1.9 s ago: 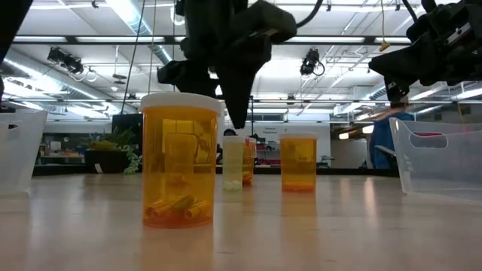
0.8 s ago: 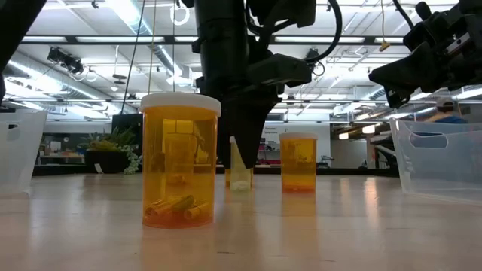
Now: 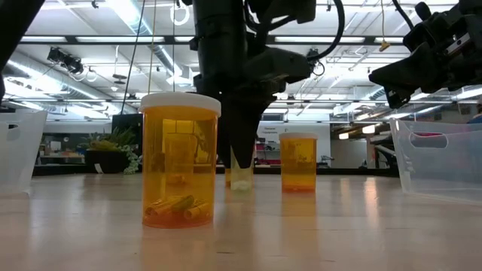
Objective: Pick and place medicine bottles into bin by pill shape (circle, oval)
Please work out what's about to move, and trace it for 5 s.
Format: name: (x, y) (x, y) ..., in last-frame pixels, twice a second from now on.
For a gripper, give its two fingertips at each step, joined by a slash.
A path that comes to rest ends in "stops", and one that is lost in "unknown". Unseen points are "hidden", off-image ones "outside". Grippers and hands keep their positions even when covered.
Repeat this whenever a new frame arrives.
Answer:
small pale yellow pill bottle: (241, 163) (216, 160) (140, 125) hidden hidden hidden hidden hidden hidden hidden hidden
robot's left gripper: (230, 167)/(242, 167) (203, 163)/(216, 159) (142, 121)/(153, 115) outside outside outside outside outside outside outside outside

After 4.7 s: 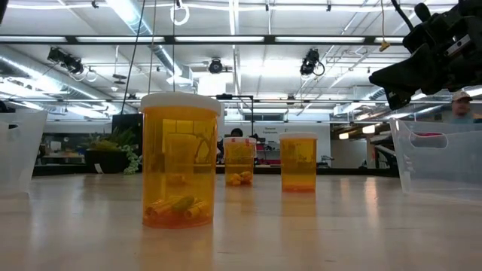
robot's left gripper: outside outside outside outside outside outside outside outside (124, 62)/(132, 52) (203, 51)/(207, 52) (247, 60)/(246, 62)

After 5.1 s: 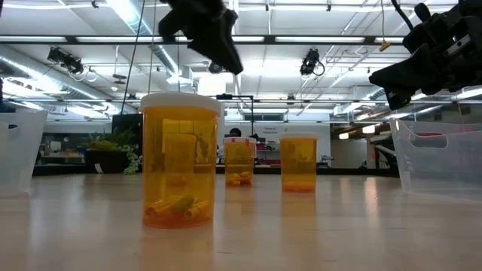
robot's left gripper: (242, 69)/(240, 70) (195, 105)/(195, 105) (171, 87)/(171, 87) (158, 54)/(158, 54) (155, 46)/(155, 45) (146, 47)/(146, 47) (131, 69)/(131, 69) (107, 58)/(106, 58) (99, 58)/(97, 57) (101, 45)/(99, 44) (101, 47)/(99, 45)
robot's right gripper: (372, 77)/(368, 80) (372, 79)/(369, 82) (369, 77)/(366, 78) (363, 42)/(361, 44) (350, 51)/(348, 53) (296, 57)/(295, 59) (262, 66)/(262, 68) (248, 73)/(248, 76) (249, 73)/(252, 83) (258, 91)/(261, 98) (261, 125)/(262, 124)

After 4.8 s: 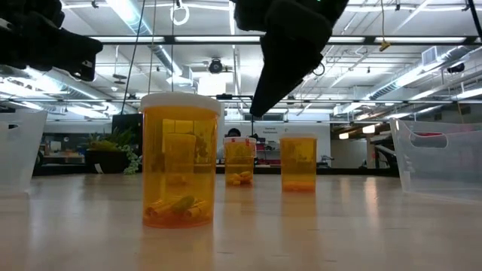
amber pill bottle with white cap: (298, 163) (298, 163) (299, 163) (302, 163) (311, 154) (330, 115) (359, 61) (402, 90) (447, 130) (480, 160) hidden
robot's right gripper: (253, 116)/(256, 116) (273, 136)/(272, 134) (283, 147)/(280, 145) (290, 149)/(288, 149) (304, 147)/(300, 148) (321, 106)/(316, 114) (349, 41)/(339, 63) (399, 43)/(385, 63) (479, 99)/(458, 102) outside outside/(476, 144)

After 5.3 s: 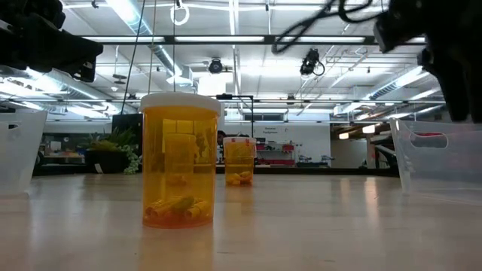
amber pill bottle with capsules: (180, 160) (180, 160) (180, 160) (180, 160) (180, 160) (180, 160) (185, 160) (187, 159) (207, 126) (287, 53) (410, 56)
robot's right gripper: outside/(462, 123) (361, 60)/(352, 79) (287, 13)/(284, 48) (256, 29)/(250, 68) (178, 19)/(172, 63) (150, 31)/(138, 70) (151, 90)/(134, 107) (195, 137)/(173, 139) (197, 129)/(179, 133) (306, 9)/(279, 42) (434, 44)/(404, 69)

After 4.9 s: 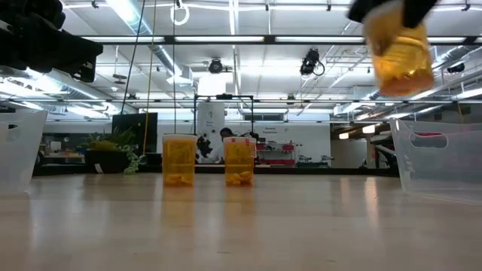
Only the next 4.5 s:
amber pill bottle with capsules: (398, 46) (460, 97) (473, 137) (473, 160) stops
amber pill bottle with red-marked cap: (240, 162) (240, 162) (240, 162) (240, 162) (240, 162) (240, 162) (240, 162) (240, 162) (241, 161) (268, 121)
robot's right gripper: (410, 30)/(378, 58) (474, 74)/(452, 92) (478, 141)/(453, 144) (463, 123)/(440, 131) (337, 50)/(333, 66) (259, 77)/(261, 86) (237, 121)/(239, 125) (218, 136)/(221, 135) (230, 144)/(231, 143) (249, 120)/(248, 124)

